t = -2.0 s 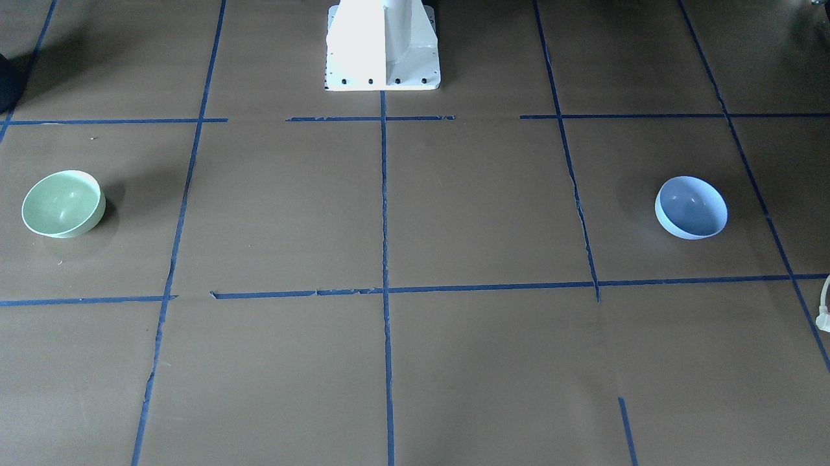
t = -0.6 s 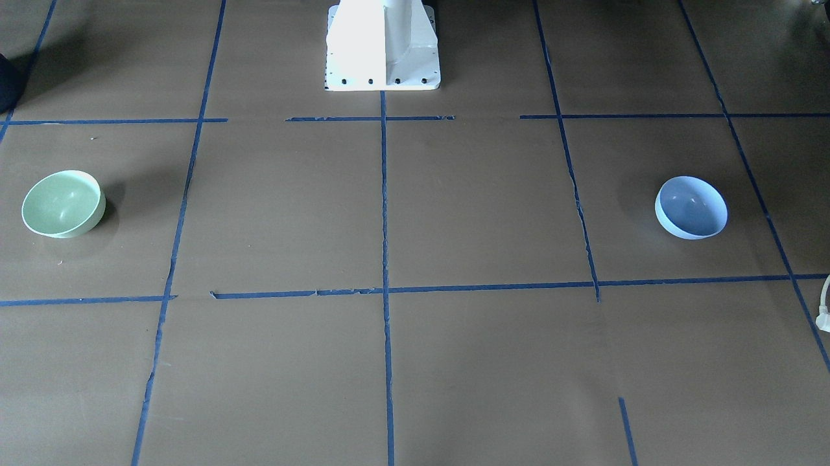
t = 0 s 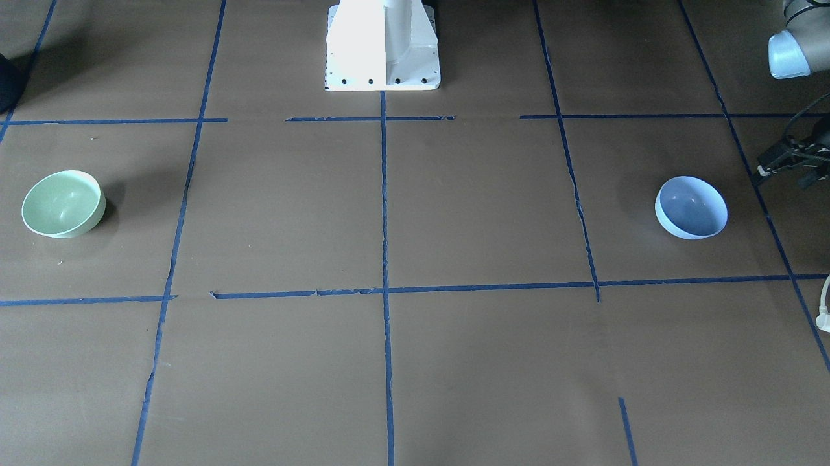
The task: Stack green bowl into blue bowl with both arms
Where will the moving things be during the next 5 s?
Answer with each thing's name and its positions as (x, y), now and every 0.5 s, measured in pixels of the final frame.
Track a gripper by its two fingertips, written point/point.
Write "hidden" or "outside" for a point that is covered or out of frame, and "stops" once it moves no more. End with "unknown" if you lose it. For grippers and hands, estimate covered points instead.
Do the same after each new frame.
blue bowl: (690, 208) (690, 208) (689, 209) (663, 225) (594, 231) (446, 219) (393, 214) (387, 213) stops
right gripper: (756, 173)/(761, 183) (730, 191)/(740, 199) (703, 208)/(719, 215) (683, 221)/(694, 227) (618, 226)/(627, 229) (474, 212)/(481, 216) (423, 205)/(430, 211) (419, 202)/(427, 210) (437, 197)/(445, 208) (592, 184)/(597, 195) (677, 176)/(680, 188)

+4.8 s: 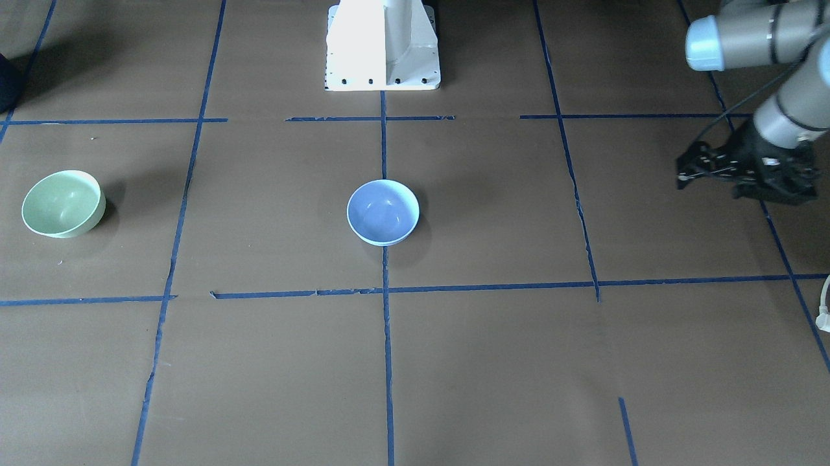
green bowl: (64, 205) (64, 205) (66, 203) (71, 200) (76, 197) (134, 194) (244, 192) (355, 190) (364, 196) (372, 203) (380, 209)
left gripper: outside outside outside outside (53, 202)/(43, 207) (109, 200)/(99, 205) (217, 195)/(209, 200) (326, 190)/(318, 196) (338, 194)/(329, 199) (348, 198)/(337, 202) (358, 202)/(345, 205)

